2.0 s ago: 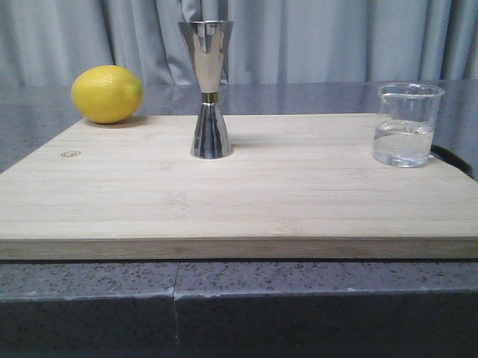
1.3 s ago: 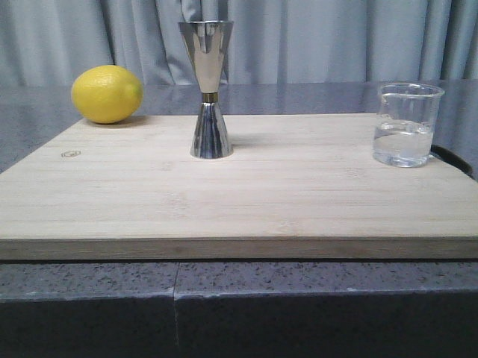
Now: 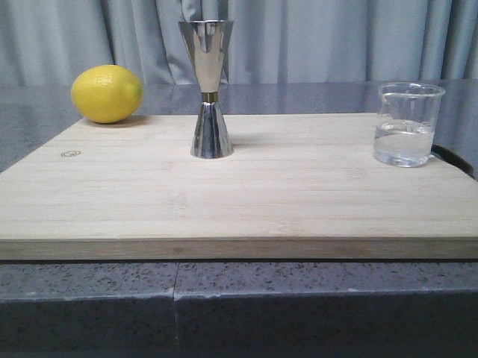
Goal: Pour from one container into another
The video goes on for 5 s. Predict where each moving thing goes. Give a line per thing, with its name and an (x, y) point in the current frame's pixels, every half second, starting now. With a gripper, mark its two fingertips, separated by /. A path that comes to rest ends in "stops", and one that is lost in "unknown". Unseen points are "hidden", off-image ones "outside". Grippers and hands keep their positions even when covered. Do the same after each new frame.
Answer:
robot's left gripper: outside outside outside (69, 52)/(118, 56) (143, 81)/(194, 89) (189, 107)/(233, 115) (219, 103)/(260, 109) (228, 105)/(250, 108) (233, 104)/(245, 106) (234, 98)/(246, 100) (234, 98)/(246, 100)
robot's right gripper: outside outside outside outside outside outside outside outside outside (417, 130)/(471, 122) (374, 135)/(424, 127)

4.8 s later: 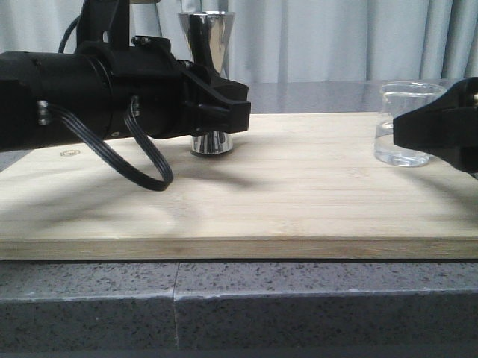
steel double-cone jigger: (209, 83) (209, 83) (209, 70) (209, 57) (208, 45) (228, 58) (248, 72) (254, 75) stops
small clear glass beaker: (406, 125) (406, 125) (404, 115) (402, 106) (400, 96) hidden hidden hidden hidden hidden hidden
robot's left gripper: (234, 98)/(246, 100) (234, 98)/(246, 100) (234, 98)/(246, 100) (233, 100)/(245, 102) (236, 61)/(248, 61) (274, 78)/(287, 78) (288, 93)/(301, 94) (291, 92)/(304, 93) stops
robot's right gripper: (389, 137)/(441, 129) (360, 141)/(408, 132) (347, 144)/(388, 135) (349, 120)/(382, 114) (345, 110)/(378, 104) (326, 22)/(359, 15) outside outside outside outside outside

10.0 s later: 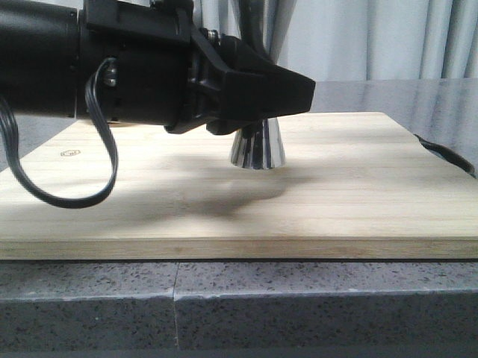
steel double-cone jigger: (260, 78) (260, 78) (261, 78) (261, 78) (261, 78) (261, 78) (261, 78) (261, 78) (261, 78) (235, 72) (181, 60)
small clear glass beaker: hidden (388, 2) (381, 27) (368, 70) (359, 104) (354, 117) stops
robot's left gripper: (299, 95)/(311, 96) (300, 94)/(312, 95) (300, 93)/(312, 94) (300, 93)/(312, 94) (300, 93)/(312, 94) (300, 93)/(312, 94) (300, 93)/(312, 94) (300, 93)/(312, 94) (300, 93)/(312, 94) (280, 90)/(291, 90) (195, 77)/(204, 77)
robot's right gripper: outside outside (325, 79)/(343, 71) (322, 109)/(337, 96) (321, 123)/(335, 109) (312, 138)/(326, 126) (311, 135)/(325, 124) (311, 134)/(326, 123) (305, 122)/(327, 109) (300, 41)/(328, 31) outside

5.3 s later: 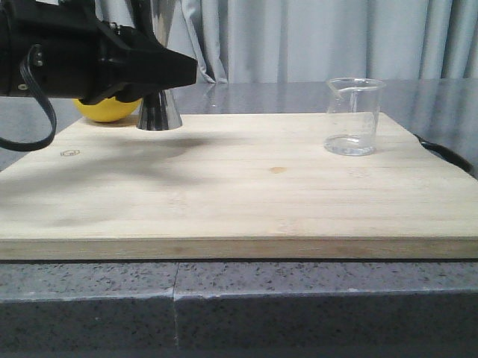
steel double-cone jigger: (157, 56) (166, 71) (175, 87) (180, 90) (183, 92) stops
robot's left gripper: (188, 74)/(197, 73) (201, 87)/(209, 87) (207, 105)/(214, 106) (217, 105)/(223, 105) (220, 108)/(227, 108) (218, 116)/(235, 119) (204, 108)/(233, 115) (186, 104)/(216, 108) (97, 30)/(135, 36) outside outside

